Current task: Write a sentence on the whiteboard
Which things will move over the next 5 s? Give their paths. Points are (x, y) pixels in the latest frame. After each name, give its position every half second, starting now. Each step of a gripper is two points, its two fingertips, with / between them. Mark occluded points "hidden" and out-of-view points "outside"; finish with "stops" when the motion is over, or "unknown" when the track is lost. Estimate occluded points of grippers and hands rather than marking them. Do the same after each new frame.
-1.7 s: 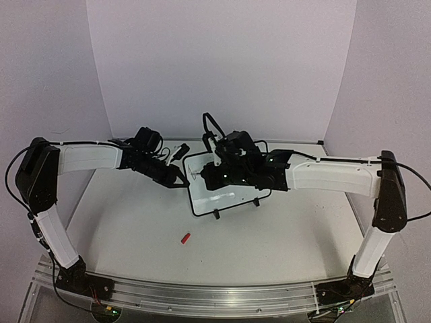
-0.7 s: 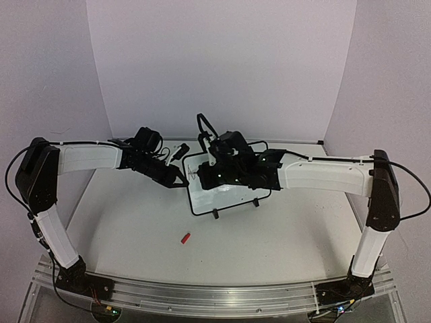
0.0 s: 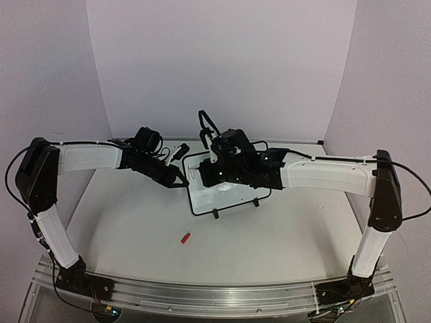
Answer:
whiteboard marker: (202, 168) (205, 166) (207, 164) (207, 166) (208, 175) (207, 178) (206, 177) (206, 170) (206, 167) (207, 162) (212, 162)
right gripper: (199, 170)/(199, 166) (201, 168)/(202, 164) (203, 166)/(204, 162) (203, 169)/(203, 165) (204, 178)/(205, 174) (203, 180)/(203, 176) (201, 179)/(201, 175) (201, 173)/(201, 169) (202, 170)/(202, 166) (203, 165)/(203, 161) (209, 164)/(209, 160)

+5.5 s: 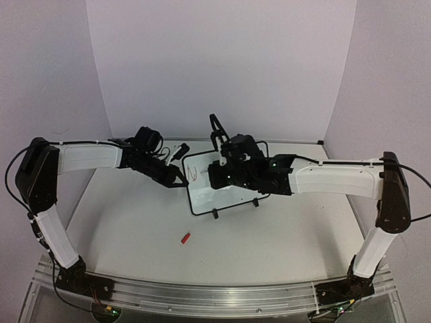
right gripper: (208, 172)/(208, 168) (208, 170)/(208, 166) (209, 169)/(209, 165) (207, 168)/(207, 164) (207, 174)/(207, 170) (212, 171)/(212, 167) (215, 166)/(215, 162) (212, 169)/(212, 165) (213, 173)/(213, 169) (214, 176)/(214, 172) (213, 168)/(213, 164)

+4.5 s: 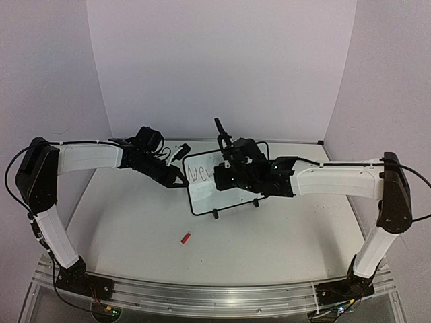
whiteboard marker: (218, 173) (218, 164) (220, 174) (220, 171) (231, 165) (244, 159) (247, 160) (244, 163) (242, 164) (240, 165) (243, 160)
right gripper: (214, 176)/(214, 172) (213, 167)/(213, 163) (215, 177)/(215, 173) (215, 174)/(215, 170) (227, 168)/(227, 164) (241, 162)/(241, 158) (244, 162)/(243, 158) (241, 166)/(240, 162) (239, 167)/(238, 163) (237, 168)/(236, 164) (240, 164)/(239, 160)

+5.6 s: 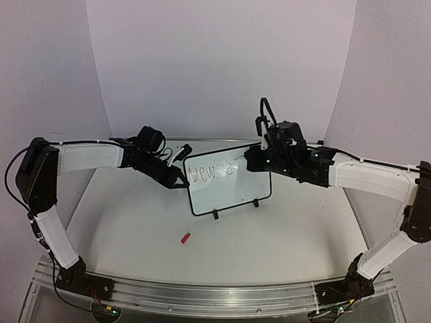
whiteboard marker: (247, 154) (244, 156) (246, 164) (247, 168) (248, 165) (249, 158) (251, 164) (257, 158) (258, 158) (257, 161) (256, 163)
right gripper: (244, 157)/(244, 153) (241, 159)/(240, 155) (242, 167)/(241, 163) (243, 171)/(242, 167) (243, 168)/(242, 164) (246, 160)/(245, 156) (247, 167)/(247, 163) (255, 161)/(254, 157) (256, 161)/(255, 157) (255, 164)/(254, 160) (252, 166)/(252, 162)

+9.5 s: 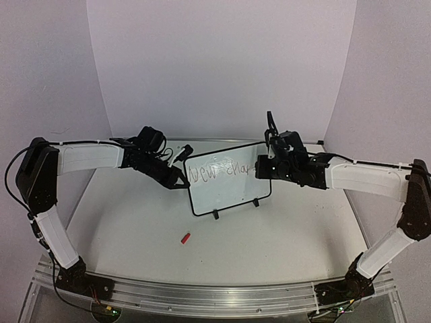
whiteboard marker: (260, 166) (262, 161) (263, 161) (264, 169) (267, 158) (270, 160) (269, 160) (266, 164) (266, 165) (269, 164) (271, 164)
right gripper: (256, 168)/(255, 164) (258, 164)/(257, 160) (259, 164)/(258, 160) (259, 171)/(259, 167) (265, 161)/(265, 157) (267, 162)/(267, 158) (265, 163)/(265, 159) (262, 166)/(262, 162) (262, 167)/(262, 163) (265, 166)/(265, 162) (267, 166)/(267, 162)

